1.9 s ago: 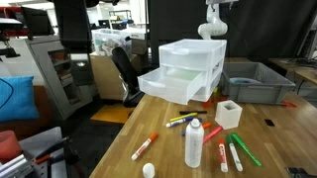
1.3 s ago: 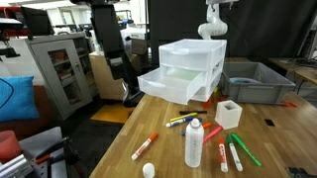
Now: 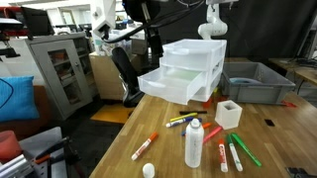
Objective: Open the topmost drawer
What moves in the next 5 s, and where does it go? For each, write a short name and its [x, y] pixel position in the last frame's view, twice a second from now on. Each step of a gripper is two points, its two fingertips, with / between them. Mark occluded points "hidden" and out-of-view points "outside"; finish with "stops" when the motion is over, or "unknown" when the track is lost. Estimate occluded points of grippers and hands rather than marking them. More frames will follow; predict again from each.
gripper: [161, 56]/[154, 36] [167, 43]/[163, 19] [166, 42]/[163, 18] [161, 48]/[162, 23] [166, 63]/[167, 44] [179, 66]/[179, 47] [185, 66]/[183, 49] [188, 57]/[187, 49] [189, 55]/[188, 51] [188, 56]/[188, 52] [184, 56]/[184, 52]

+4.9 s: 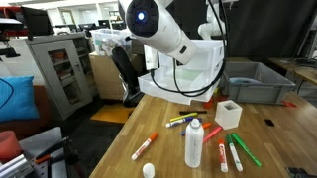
translucent plastic top drawer: [189, 56] [187, 58] [183, 58] [180, 58] [178, 59] [177, 59] [175, 60] [171, 61] [168, 61] [165, 62] [162, 62]
white plastic drawer unit: [186, 72] [183, 73] [180, 73] [178, 74] [178, 74] [178, 74] [178, 74] [177, 74] [175, 74] [174, 74] [173, 74]
small red block: [208, 104] [205, 106] [200, 106] [200, 106] [200, 106] [200, 106] [199, 107] [198, 107] [195, 108] [193, 108] [192, 109]
gripper: [185, 56]/[185, 52] [180, 58]/[180, 53] [170, 60]/[170, 55] [168, 63]/[168, 58] [166, 63]/[166, 59] [164, 63]/[164, 58] [161, 62]/[162, 57] [158, 62]/[158, 58] [153, 63]/[153, 59] [150, 62]/[150, 58] [146, 64]/[146, 59]

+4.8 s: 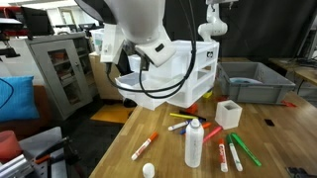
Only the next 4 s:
translucent plastic top drawer: [163, 62] [160, 63] [157, 65] [154, 67] [152, 69] stops
gripper: [148, 63]/[148, 59] [143, 64]/[143, 60] [140, 65]/[141, 60] [137, 66]/[138, 61] [134, 66]/[135, 62] [128, 67]/[130, 62] [129, 64]/[131, 48] [128, 47]/[127, 18] [119, 34]/outside

